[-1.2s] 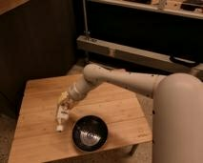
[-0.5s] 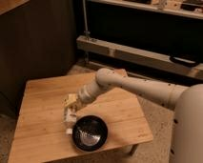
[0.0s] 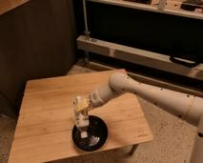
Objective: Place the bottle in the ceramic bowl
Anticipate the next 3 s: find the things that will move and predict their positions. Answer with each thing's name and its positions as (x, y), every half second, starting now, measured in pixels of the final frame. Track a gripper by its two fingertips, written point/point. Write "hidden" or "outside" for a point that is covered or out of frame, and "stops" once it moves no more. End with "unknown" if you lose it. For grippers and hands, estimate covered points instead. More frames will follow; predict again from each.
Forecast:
clear plastic bottle with white cap: (81, 116) (92, 118) stops
robot's right gripper: (80, 109)/(81, 109) (88, 111)/(94, 111) (88, 111)/(94, 111) (88, 111)/(94, 111) (89, 111)/(92, 111) (85, 111)/(96, 110) (84, 111)/(98, 110)

